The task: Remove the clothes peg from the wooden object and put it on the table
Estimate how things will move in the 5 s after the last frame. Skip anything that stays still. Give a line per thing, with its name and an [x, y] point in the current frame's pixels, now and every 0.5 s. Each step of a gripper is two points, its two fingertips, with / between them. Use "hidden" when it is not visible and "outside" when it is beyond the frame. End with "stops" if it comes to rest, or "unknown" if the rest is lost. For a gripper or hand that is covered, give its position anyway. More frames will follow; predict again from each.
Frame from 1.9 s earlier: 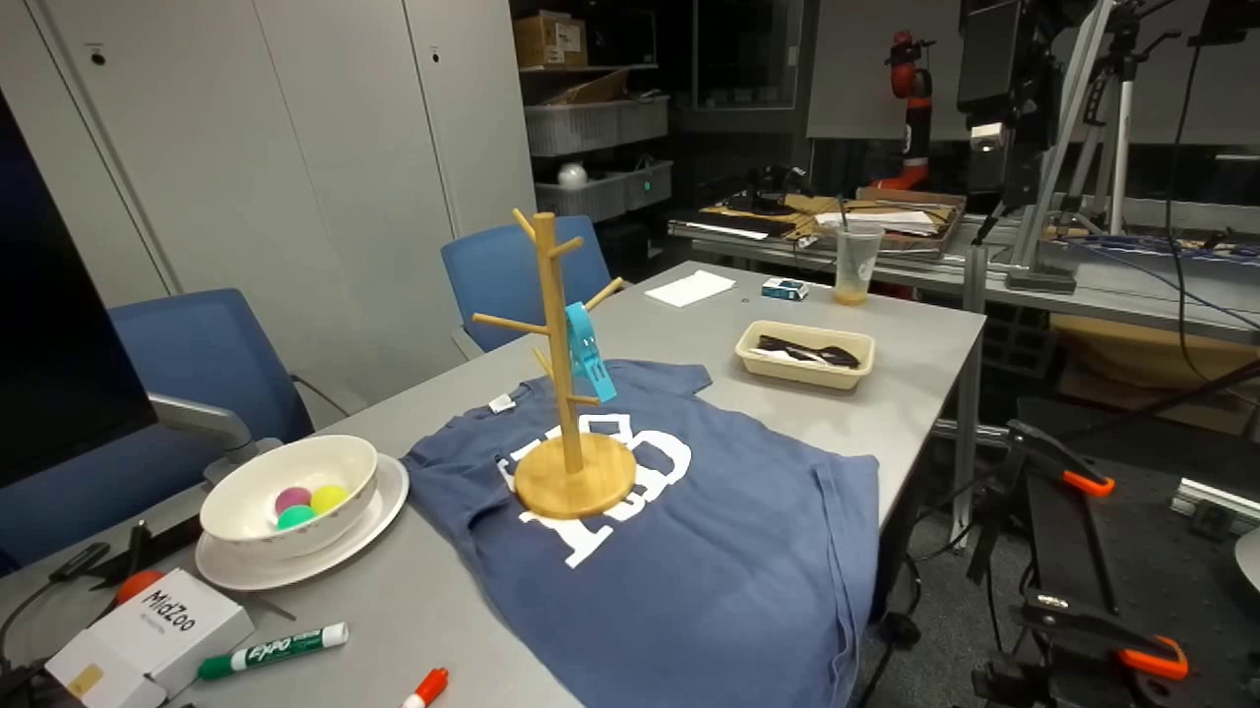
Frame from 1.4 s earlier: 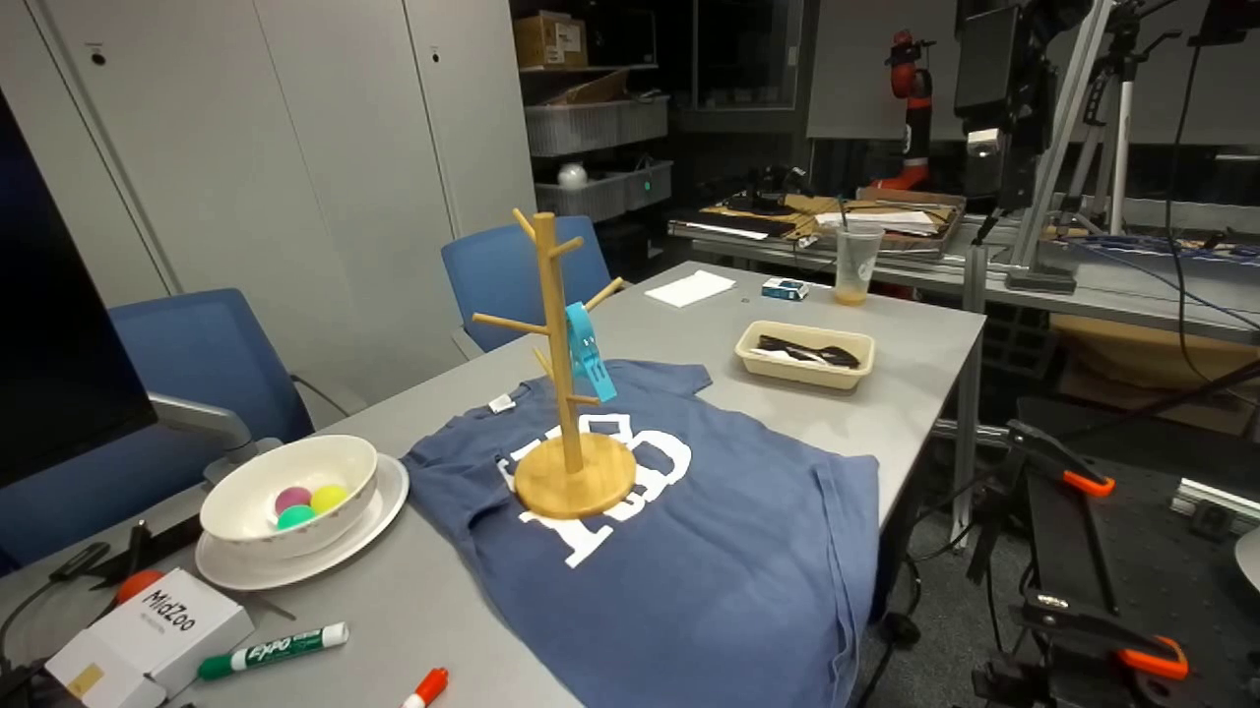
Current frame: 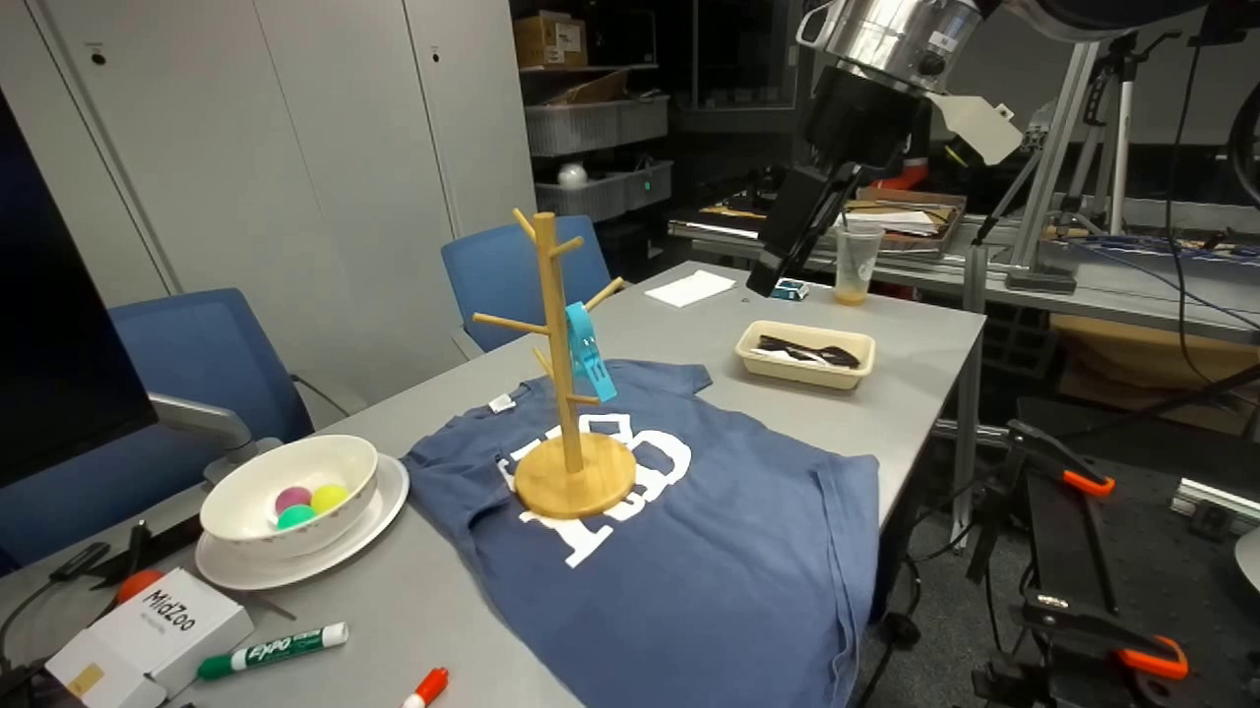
gripper: [787, 265]/[759, 288] [768, 280]/[739, 310] [728, 296]/[700, 327] [686, 318]/[655, 350] [677, 339]/[645, 371] [668, 318]/[634, 349] [647, 342]/[610, 375] [623, 344]/[584, 377] [618, 351]/[579, 385] [619, 341]/[579, 374] [622, 341]/[584, 374]

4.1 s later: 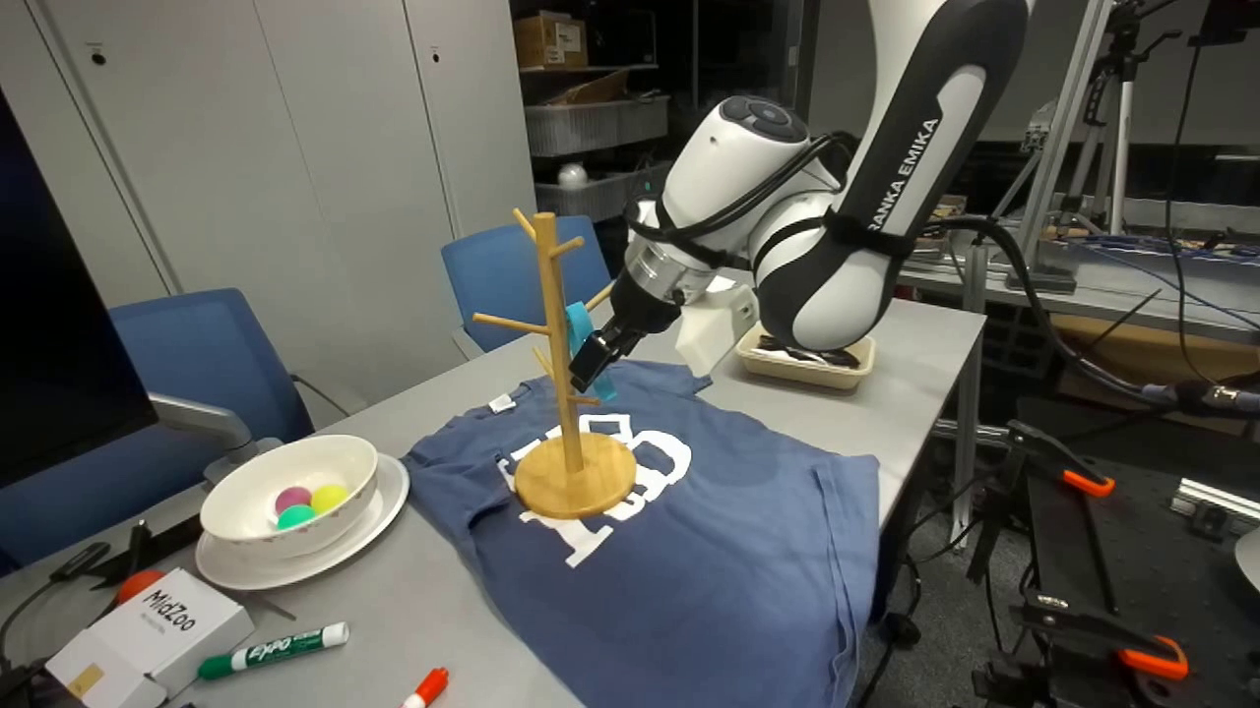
blue clothes peg: [589, 352] [589, 352] [592, 350] [598, 342] [601, 332] [612, 316] [630, 296] [653, 288] [681, 294] [709, 300] [711, 340]
gripper: [619, 352]/[580, 386] [619, 340]/[579, 373] [621, 343]/[586, 374] [614, 357]/[602, 368] [612, 355]/[602, 365] [614, 344]/[603, 354] [634, 322]/[623, 331] [660, 300]/[649, 309] [690, 297]/[679, 305] [718, 319]/[707, 327] [721, 361]/[710, 369]

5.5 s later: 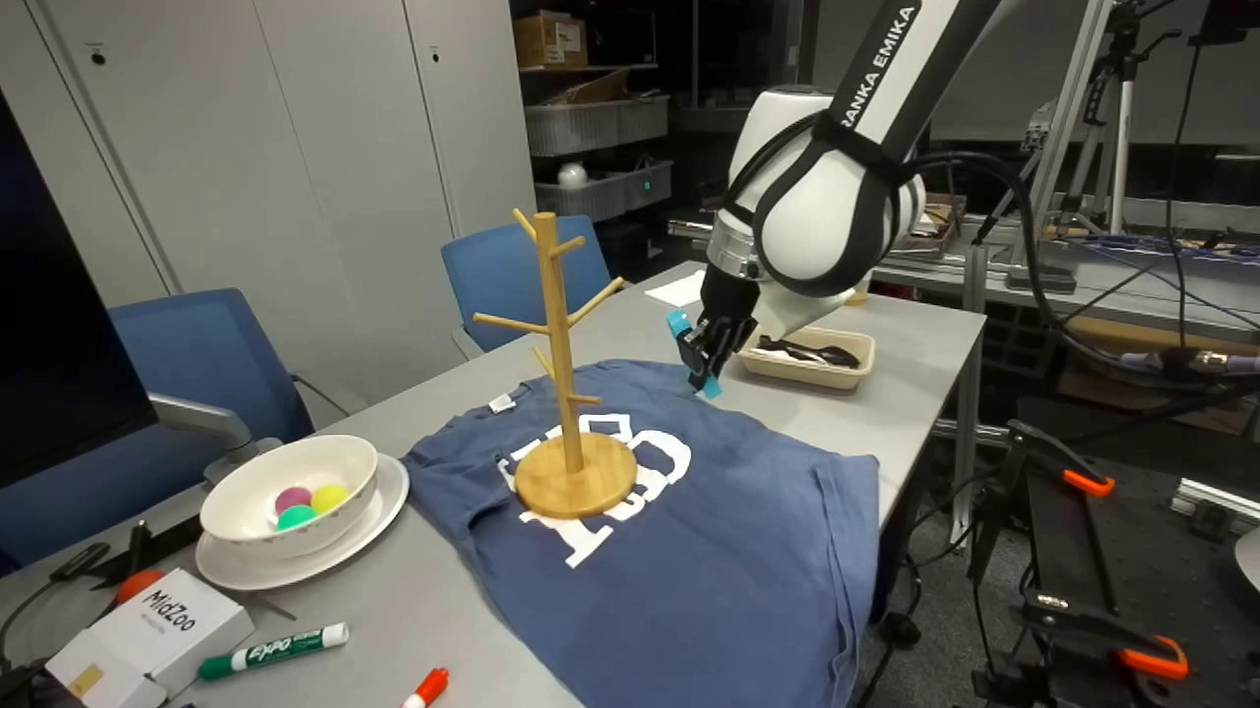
blue clothes peg: [693, 354] [681, 365] [681, 377] [661, 396] [650, 408] [640, 420] [632, 429] stops
gripper: [708, 377]/[696, 383] [701, 388]/[689, 394] [699, 399]/[687, 404] [704, 398]/[682, 409] [717, 385]/[675, 408] [725, 375]/[686, 401] [738, 355]/[704, 388] [744, 317]/[714, 356] [751, 289]/[724, 331] [768, 275]/[743, 318] [770, 276]/[745, 318]

